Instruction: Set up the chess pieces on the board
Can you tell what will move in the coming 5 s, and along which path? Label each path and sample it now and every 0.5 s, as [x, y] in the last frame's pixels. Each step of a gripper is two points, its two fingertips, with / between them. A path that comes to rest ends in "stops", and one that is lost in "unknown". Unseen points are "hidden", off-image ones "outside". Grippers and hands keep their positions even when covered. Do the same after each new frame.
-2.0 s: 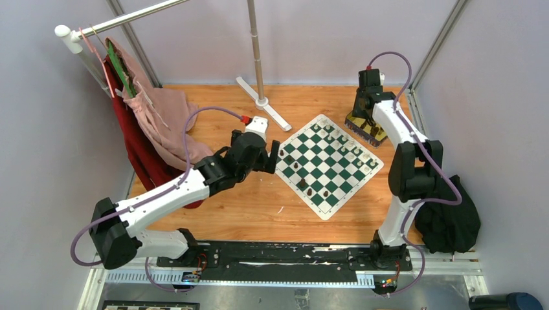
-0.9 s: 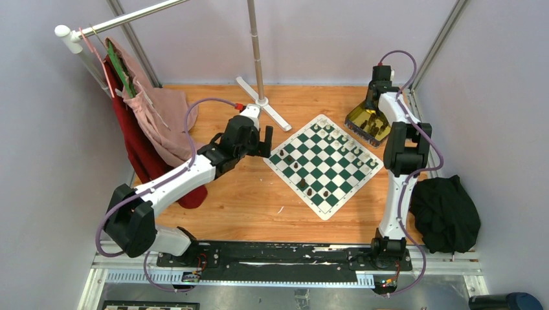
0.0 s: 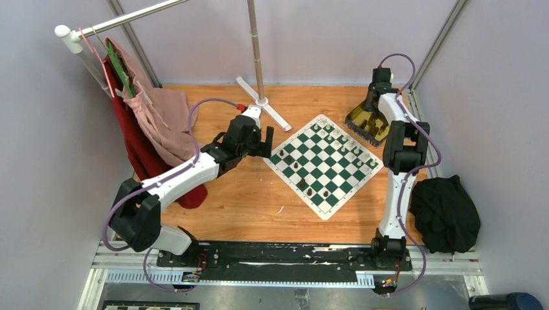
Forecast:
robot's left gripper: [247, 140]/[271, 145] [248, 140]/[272, 145] [249, 139]/[272, 144] [249, 140]/[272, 144] [249, 140]/[272, 144] [249, 140]/[272, 144] [249, 140]/[272, 145] [249, 140]/[272, 145] [248, 141]/[271, 146] [246, 140]/[270, 145] [237, 146]/[261, 149]
robot's right gripper: [370, 111]/[378, 112] [371, 108]/[378, 110] [371, 113]/[378, 114] [370, 116]/[377, 117] [371, 114]/[378, 115] [370, 113]/[376, 114] [371, 113]/[376, 114] [372, 114]/[374, 114] [372, 113]/[374, 114] [371, 108]/[372, 108] [361, 104]/[362, 104]

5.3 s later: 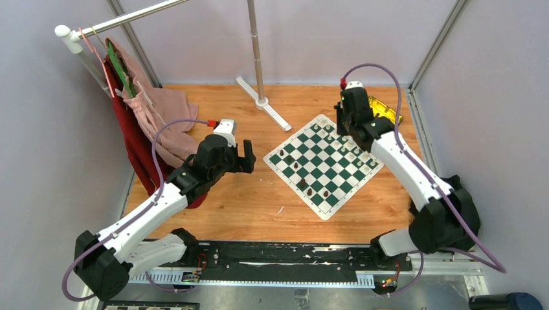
robot's right gripper: [342, 126]/[343, 125] [320, 173]/[321, 173] [319, 191]/[320, 191] [315, 193]/[316, 192] [316, 193]/[317, 193] [317, 193]/[318, 193] [316, 192]/[318, 192] [315, 193]/[319, 192] [314, 184]/[319, 183] [341, 124]/[355, 124] [360, 108]/[375, 111]

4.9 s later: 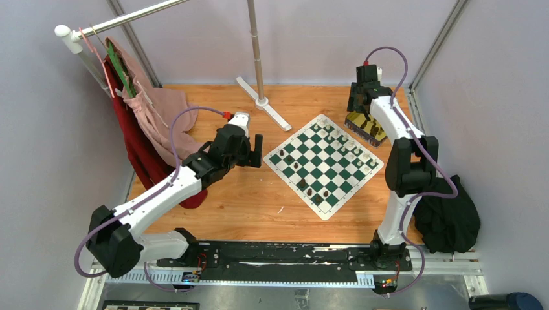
robot's left gripper: [236, 150]/[261, 154] [243, 146]/[267, 151] stops
robot's right gripper: [355, 109]/[371, 111] [371, 108]/[385, 111] [373, 107]/[386, 110] [373, 108]/[383, 111] [375, 109]/[384, 112] [376, 111]/[382, 113] [375, 114]/[380, 116] stops

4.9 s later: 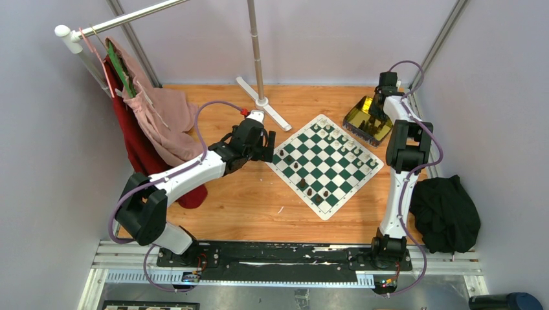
robot's left gripper: [247, 148]/[271, 152] [247, 148]/[271, 152] [247, 149]/[271, 153] [242, 152]/[266, 155] [231, 155]/[256, 158] [229, 165]/[254, 168] [234, 169]/[259, 173] stops
robot's right gripper: [374, 115]/[376, 116] [376, 114]/[379, 115] [381, 105]/[384, 106] [376, 107]/[379, 108] [363, 106]/[366, 106] [347, 150]/[350, 150] [340, 192]/[343, 191] [326, 200]/[329, 200] [322, 204]/[325, 203] stops

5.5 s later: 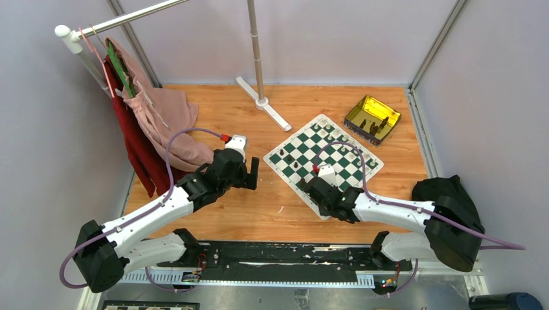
robot's left gripper: [232, 170]/[257, 175] [233, 170]/[257, 175] [233, 171]/[258, 177] [234, 172]/[258, 177] [235, 171]/[260, 176] [237, 163]/[262, 169] [238, 156]/[263, 163] [237, 147]/[262, 154] stops
robot's right gripper: [324, 205]/[327, 204] [324, 204]/[327, 204] [323, 204]/[326, 203] [321, 204]/[329, 202] [322, 198]/[330, 196] [333, 164]/[343, 162] [356, 118]/[365, 119] [358, 111]/[366, 112] [362, 114]/[370, 115] [361, 118]/[369, 120] [361, 119]/[367, 120]

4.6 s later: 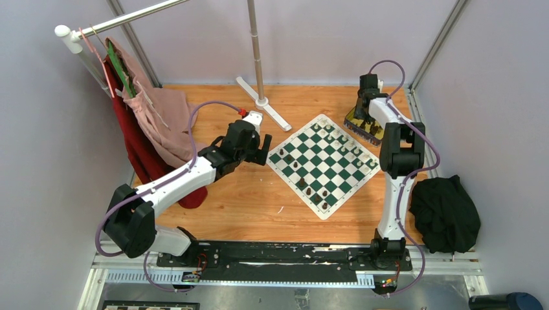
robot's left gripper: [241, 145]/[265, 152] [242, 146]/[265, 153] [242, 146]/[266, 153] [242, 144]/[266, 151] [239, 146]/[263, 152] [237, 148]/[262, 154] [234, 152]/[258, 156] [232, 156]/[257, 159] [232, 160]/[256, 163] stops
robot's right gripper: [361, 119]/[368, 120] [362, 119]/[367, 120] [367, 120]/[369, 120] [366, 119]/[368, 120] [366, 118]/[367, 118] [367, 112]/[368, 113] [356, 102]/[358, 102] [324, 129]/[326, 129] [308, 156]/[310, 156] [303, 160]/[304, 160] [300, 165]/[302, 164]

